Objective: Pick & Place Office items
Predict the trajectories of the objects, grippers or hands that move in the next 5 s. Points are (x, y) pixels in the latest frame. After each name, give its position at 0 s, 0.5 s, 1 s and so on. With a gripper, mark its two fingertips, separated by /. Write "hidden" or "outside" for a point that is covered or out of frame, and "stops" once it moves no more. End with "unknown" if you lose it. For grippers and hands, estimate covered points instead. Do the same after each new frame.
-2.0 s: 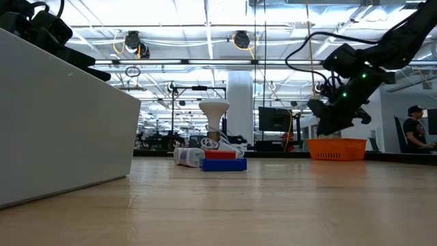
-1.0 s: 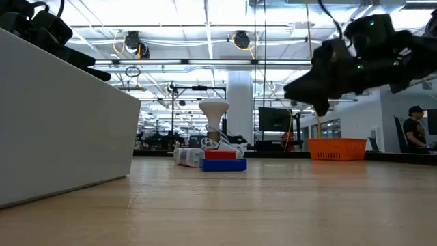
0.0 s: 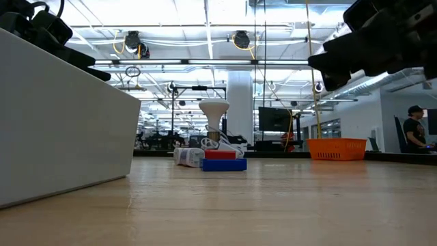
robot's right gripper: (314, 46)/(305, 57) (320, 67)/(307, 81) (296, 71)/(289, 84) (248, 117)/(243, 121) (244, 163)/(240, 162) (246, 163)/(242, 163) (246, 164)/(242, 163) (244, 162)/(241, 162) stops

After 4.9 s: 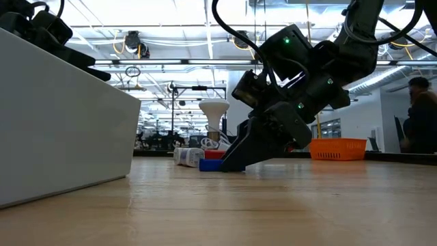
small blue box: (223, 165) (222, 165) (221, 165) (225, 163) (229, 160) (234, 156) (260, 143) (287, 129) (308, 125) (320, 118) (320, 117)
robot's right gripper: (244, 161)/(240, 161) (243, 161)/(241, 161) (243, 161)/(240, 161) (243, 161)/(240, 161) (243, 161)/(240, 161) (245, 144)/(242, 145) (263, 123)/(259, 126) (290, 117)/(286, 120) (310, 114)/(306, 118) (321, 107)/(317, 112) (323, 103)/(320, 107)

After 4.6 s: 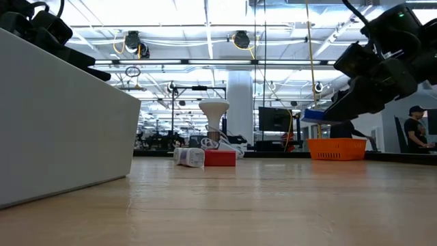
small blue box: (322, 117) (319, 117) (317, 117) (315, 117) (316, 119) (322, 121) (327, 123) (331, 122) (332, 120) (332, 120) hidden
robot's right gripper: (322, 105)/(318, 110) (322, 104)/(319, 108) (316, 107)/(318, 109) (315, 108)/(319, 111) (317, 111)/(323, 113) (321, 113)/(328, 115) (326, 115)/(334, 116) (332, 116)/(340, 117) (332, 113)/(341, 115) (332, 112)/(340, 113) (334, 126)/(342, 126)

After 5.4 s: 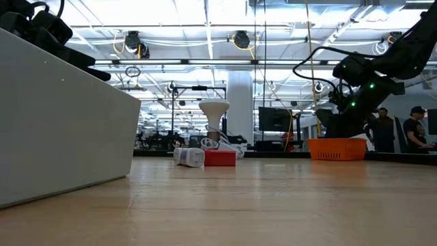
robot's right gripper: (332, 132)/(340, 132) (330, 132)/(339, 132) (329, 132)/(339, 132) (325, 130)/(337, 131) (294, 112)/(302, 116) (280, 90)/(283, 98) (290, 64)/(285, 77) (311, 47)/(299, 63) (338, 30)/(322, 47) (356, 36)/(338, 52) (365, 44)/(347, 59)

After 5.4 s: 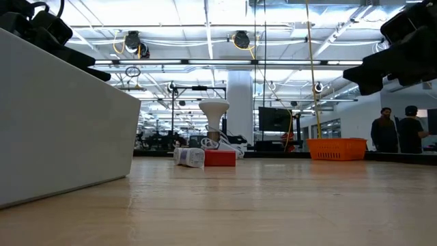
robot's left gripper: (110, 76)/(96, 62) (111, 71)/(97, 56) (116, 51)/(106, 29) (115, 63)/(115, 44) (116, 73)/(119, 52) (131, 103)/(137, 88) (134, 119)/(132, 118) (119, 146)/(111, 152) (112, 157)/(109, 162) (114, 156)/(109, 162) (116, 156)/(113, 161)

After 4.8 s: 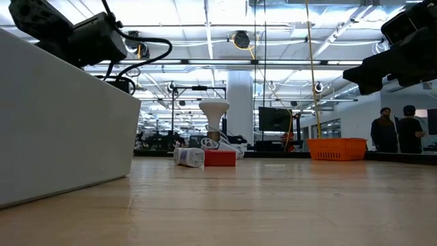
pink-red plug adapter: hidden hidden hidden (123, 156) (123, 156) (131, 146) (146, 96) (129, 24) (95, 20) (70, 58) (59, 83)
robot's left gripper: (115, 156)/(111, 162) (116, 156)/(113, 161) (116, 156)/(114, 160) (125, 152)/(125, 154) (124, 152)/(124, 154) (134, 145)/(137, 145) (153, 104)/(155, 99) (144, 16)/outside (110, 15)/outside (97, 66)/(79, 48) (81, 108)/(63, 99)

